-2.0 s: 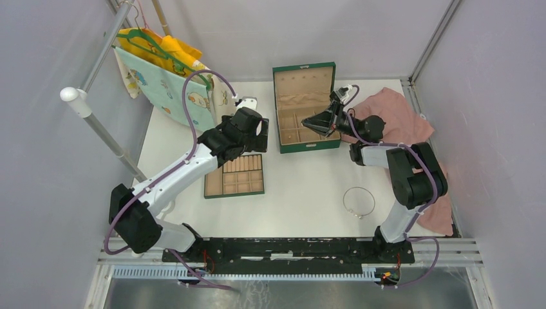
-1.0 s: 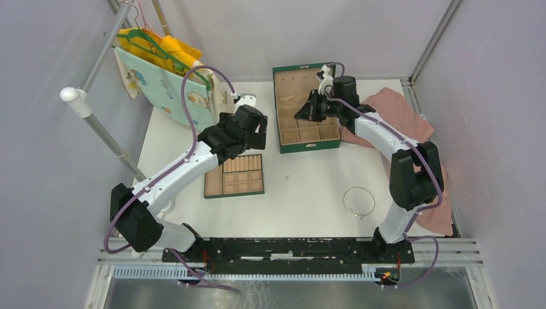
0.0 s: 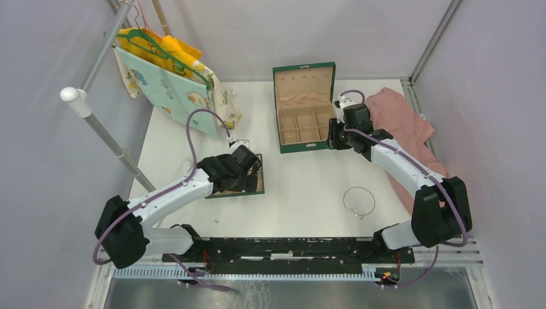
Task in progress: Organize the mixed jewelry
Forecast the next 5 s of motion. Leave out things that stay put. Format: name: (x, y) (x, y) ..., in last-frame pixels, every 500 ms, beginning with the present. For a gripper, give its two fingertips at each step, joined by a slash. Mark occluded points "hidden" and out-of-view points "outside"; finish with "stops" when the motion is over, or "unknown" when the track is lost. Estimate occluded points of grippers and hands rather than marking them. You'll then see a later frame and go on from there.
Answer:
robot's left gripper: (227, 184)/(251, 186) (214, 212)/(235, 207) (211, 220)/(228, 213) (215, 212)/(231, 198) (213, 219)/(223, 201) (209, 225)/(216, 211) (211, 227)/(216, 215) (211, 224)/(214, 219) (212, 220)/(214, 215) (216, 214)/(219, 208) (218, 212)/(223, 202)
robot's right gripper: (327, 143)/(334, 142) (326, 150)/(333, 149) (326, 153)/(332, 152) (324, 156)/(331, 155) (324, 165)/(330, 164) (321, 171)/(327, 169) stops

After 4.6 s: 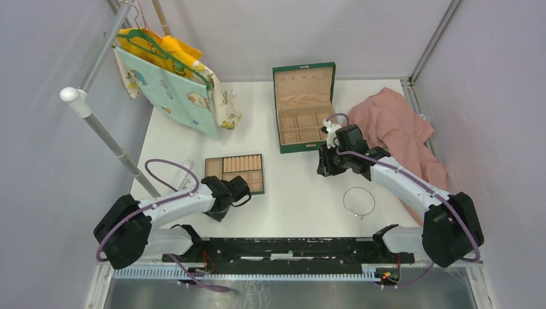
robot's left gripper: (217, 214)/(221, 206) (217, 212)/(223, 202) (210, 217)/(216, 205) (211, 216)/(216, 207) (214, 211)/(220, 204) (217, 211)/(220, 206) (219, 209)/(219, 208) (224, 208)/(225, 208) (250, 187)/(251, 186) (274, 158)/(274, 158) (281, 142)/(281, 142)
robot's right gripper: (317, 171)/(323, 169) (317, 171)/(323, 169) (317, 171)/(323, 169) (317, 171)/(323, 169) (317, 171)/(323, 169) (316, 169)/(322, 167) (315, 169)/(321, 167) (316, 167)/(322, 165) (321, 162)/(328, 160) (339, 150)/(347, 149) (341, 141)/(349, 141)

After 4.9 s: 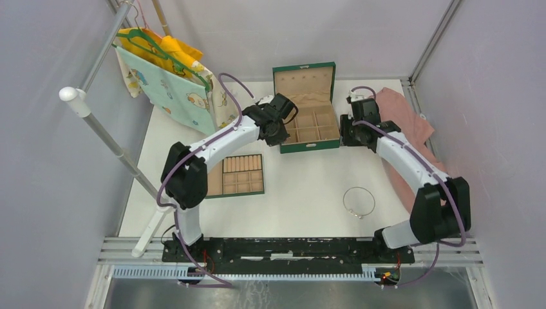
green jewelry box: (305, 108) (305, 108) (305, 108) (311, 110) (311, 116) (311, 119) (311, 121) (311, 123) (307, 122) stops
robot's left gripper: (281, 142)/(282, 142) (282, 141)/(282, 141) (281, 140)/(281, 140) (282, 141)/(283, 141) (289, 143)/(289, 143) (290, 150)/(290, 150) (288, 150)/(290, 150) (287, 153)/(295, 153) (279, 144)/(297, 146) (251, 149)/(274, 151) (222, 176)/(239, 175)
robot's right gripper: (341, 141)/(349, 141) (333, 130)/(341, 130) (335, 135)/(340, 135) (340, 139)/(340, 139) (341, 148)/(341, 148) (339, 153)/(339, 153) (339, 154)/(339, 154) (339, 154)/(339, 154) (335, 151)/(336, 151) (327, 122)/(341, 123) (336, 143)/(350, 144)

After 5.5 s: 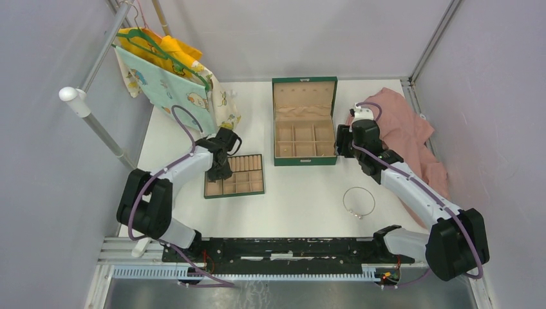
tan compartment tray: (235, 176) (234, 174) (255, 144) (291, 135) (305, 138) (305, 138) (305, 135) (304, 136) (303, 141) stops
robot's left gripper: (215, 180)/(224, 178) (222, 180)/(222, 180) (231, 142)/(231, 142) (287, 141)/(287, 141) (296, 143)/(296, 143) (295, 141)/(295, 141) (294, 138)/(294, 138) (294, 141)/(294, 141) (293, 146)/(293, 146) (293, 146)/(293, 146) (284, 148)/(298, 148)
robot's right gripper: (336, 144)/(350, 145) (336, 145)/(349, 145) (339, 144)/(353, 145) (365, 138)/(381, 141) (368, 142)/(383, 145) (368, 142)/(383, 146) (367, 143)/(382, 146) (366, 143)/(381, 146) (365, 143)/(380, 146) (365, 144)/(380, 147) (361, 153)/(378, 156)

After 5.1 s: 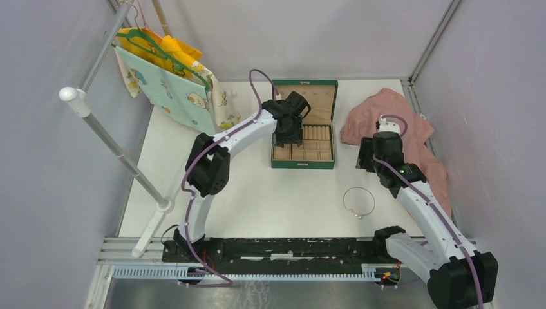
silver hoop necklace: (359, 201) (359, 201) (351, 202) (343, 202) (340, 202) (326, 197) (320, 194) stops
robot's left gripper: (284, 146)/(298, 145) (282, 126)/(299, 126) (281, 134)/(297, 135) (278, 136)/(294, 137) (279, 137)/(294, 138) (274, 151)/(290, 152) (278, 161)/(293, 163) (284, 165)/(299, 168) stops
robot's right gripper: (360, 159)/(376, 161) (351, 204)/(363, 205) (325, 203)/(335, 204) (339, 196)/(354, 196) (349, 209)/(356, 212) (340, 198)/(340, 198) (334, 188)/(334, 188) (333, 185)/(338, 185) (332, 198)/(340, 200) (331, 200)/(337, 201) (332, 199)/(333, 199)

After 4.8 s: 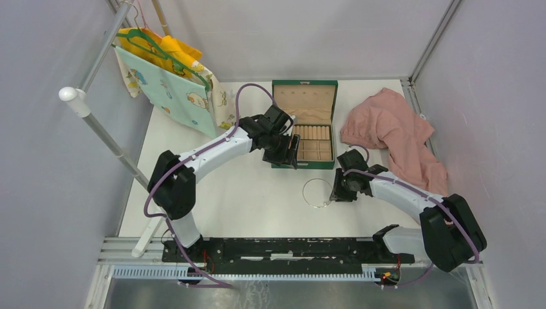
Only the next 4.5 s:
silver hoop necklace: (318, 193) (317, 193) (312, 189) (311, 188) (312, 174) (311, 159) (308, 158) (309, 155) (311, 140) (310, 113)
robot's left gripper: (281, 165)/(296, 168) (278, 173)/(294, 176) (280, 182)/(298, 185) (293, 187)/(299, 188) (304, 172)/(304, 172) (300, 155)/(300, 155) (298, 154)/(298, 154) (298, 153)/(298, 153) (285, 133)/(306, 139) (256, 105)/(280, 106)
robot's right gripper: (331, 198)/(335, 199) (331, 198)/(333, 199) (327, 193)/(329, 193) (324, 191)/(326, 192) (319, 187)/(332, 187) (330, 160)/(345, 155) (322, 163)/(335, 157) (320, 154)/(320, 154) (324, 142)/(324, 142) (319, 114)/(319, 114)

